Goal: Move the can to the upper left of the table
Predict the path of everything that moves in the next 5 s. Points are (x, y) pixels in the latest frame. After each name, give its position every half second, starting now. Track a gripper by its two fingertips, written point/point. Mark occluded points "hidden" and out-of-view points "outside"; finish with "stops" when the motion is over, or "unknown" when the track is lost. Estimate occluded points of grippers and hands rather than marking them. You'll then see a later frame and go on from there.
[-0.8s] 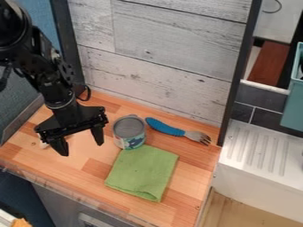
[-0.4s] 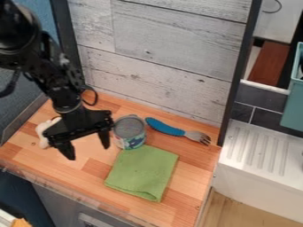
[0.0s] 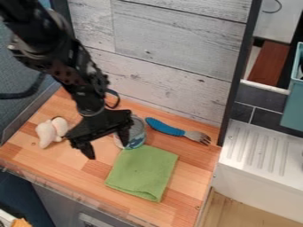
small tin can with teal label: (129, 133) (129, 133) (130, 132) (126, 125) (112, 118) (98, 111) (85, 106) stops
black robot gripper: (92, 159)/(125, 146) (119, 159)/(148, 146) (130, 153)/(156, 139) (126, 145)/(151, 131) (112, 136)/(136, 121) (99, 127)/(120, 111) (89, 122)/(108, 106) (87, 118)/(106, 101) (80, 106)/(102, 88) stops

